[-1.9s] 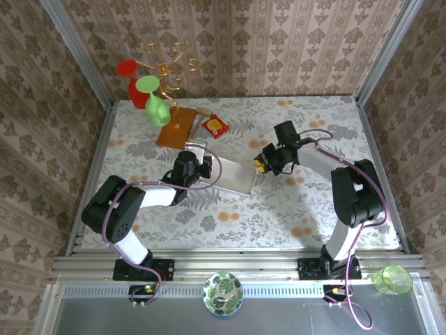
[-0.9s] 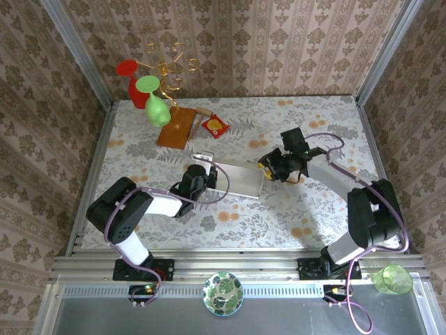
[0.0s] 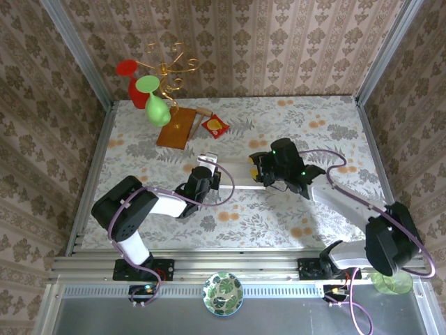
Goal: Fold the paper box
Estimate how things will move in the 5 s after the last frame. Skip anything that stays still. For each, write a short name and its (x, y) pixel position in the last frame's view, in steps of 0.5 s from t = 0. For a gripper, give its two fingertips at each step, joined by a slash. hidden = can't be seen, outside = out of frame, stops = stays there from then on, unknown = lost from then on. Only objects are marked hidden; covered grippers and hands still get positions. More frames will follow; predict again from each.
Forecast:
white paper box: (240, 174) (242, 173) (242, 167) (242, 166) (242, 165) (242, 166) (244, 165) (247, 168) (249, 169) (252, 167) (254, 167)
robot's left gripper: (213, 165)/(214, 165) (213, 165)/(214, 165) (208, 172)/(218, 175) (197, 164)/(206, 162) (212, 168)/(220, 164) (217, 172)/(222, 169) (221, 169)/(222, 169) (223, 173)/(223, 173) (223, 171)/(223, 171) (225, 170)/(225, 170) (226, 169)/(228, 168)
robot's right gripper: (250, 160)/(251, 170) (246, 160)/(246, 163) (250, 167)/(250, 168) (252, 170)/(252, 171) (254, 173)/(254, 174) (254, 174)/(254, 174) (254, 174)/(256, 178) (274, 160)/(279, 172) (277, 159)/(283, 171) (270, 161)/(276, 173) (270, 159)/(273, 168)

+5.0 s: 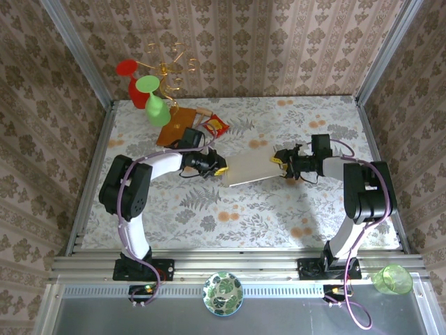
white paper box: (254, 167) (255, 165) (255, 167) (256, 170) (256, 175) (256, 175) (256, 176) (255, 179) (251, 179) stops
robot's left gripper: (226, 169)/(228, 168) (217, 147)/(224, 144) (215, 150)/(223, 154) (223, 159)/(229, 174) (228, 165)/(232, 185) (234, 169)/(236, 186) (235, 173)/(237, 182) (235, 176)/(236, 183) (230, 178)/(231, 185) stops
robot's right gripper: (270, 159)/(273, 168) (274, 160)/(275, 168) (274, 161)/(275, 168) (276, 165)/(277, 172) (276, 172)/(277, 179) (276, 172)/(277, 179) (276, 171)/(277, 180) (278, 160)/(281, 176) (286, 146)/(294, 157) (277, 167)/(290, 174) (277, 169)/(287, 177)

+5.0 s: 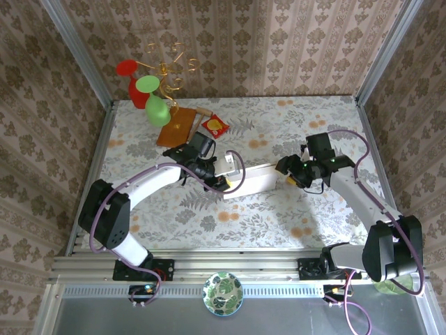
robot's right gripper: (277, 169)/(287, 178) (277, 170)/(283, 175) (282, 159)/(291, 162) (284, 161)/(291, 160) (278, 167)/(285, 165) (281, 165)/(286, 164) (279, 166)/(283, 165) (278, 165)/(282, 164) stops

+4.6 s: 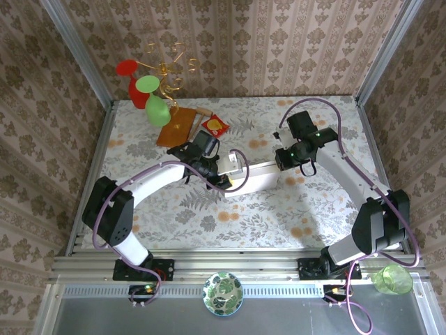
robot's left gripper: (230, 177)/(232, 184) (230, 176)/(231, 182) (230, 175)/(231, 182) (229, 171)/(232, 181) (230, 175)/(232, 180) (229, 172)/(232, 179) (226, 163)/(232, 174) (215, 159)/(223, 165) (218, 167)/(226, 173) (222, 169)/(226, 171) (224, 171)/(226, 172)

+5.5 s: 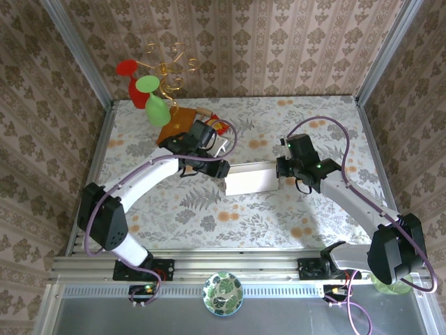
robot's left gripper: (221, 170)/(227, 172) (217, 163)/(224, 166) (219, 166)/(224, 168) (221, 168)/(224, 169) (222, 165)/(225, 166) (223, 166)/(225, 167) (224, 167)/(225, 167) (226, 166)/(226, 166) (226, 162)/(226, 162) stops

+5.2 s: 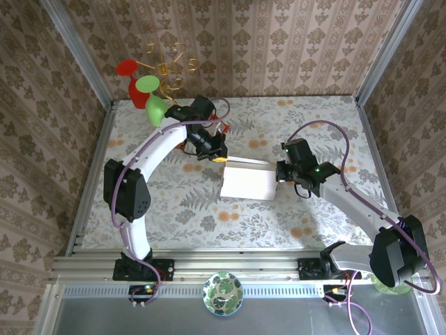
robot's left gripper: (226, 159)/(226, 159) (226, 158)/(226, 158) (227, 158)/(227, 158) (227, 158)/(228, 158) (226, 162)/(227, 162) (226, 166)/(227, 166) (227, 169)/(227, 169) (227, 170)/(227, 170) stops

